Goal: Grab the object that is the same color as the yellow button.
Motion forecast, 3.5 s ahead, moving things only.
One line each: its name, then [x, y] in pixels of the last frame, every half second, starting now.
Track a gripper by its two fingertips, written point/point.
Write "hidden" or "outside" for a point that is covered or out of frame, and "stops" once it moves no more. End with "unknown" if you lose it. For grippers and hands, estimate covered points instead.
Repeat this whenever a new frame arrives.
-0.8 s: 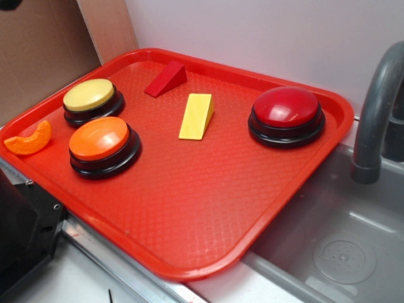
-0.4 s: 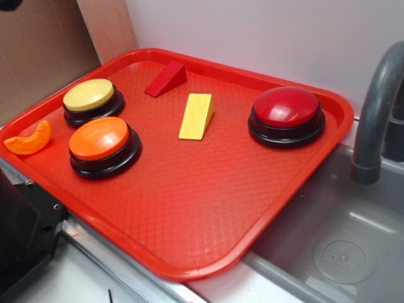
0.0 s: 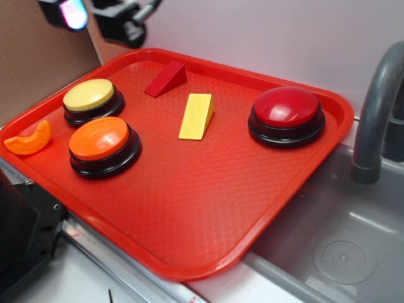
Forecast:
robot's right gripper: [95, 34]/[141, 45] [138, 62]/[185, 61] [161, 100]/[203, 101] [171, 122]/[214, 124] [182, 115]/[224, 114] [179, 97]/[224, 94] [172, 92]/[219, 86] [179, 103]/[224, 98]

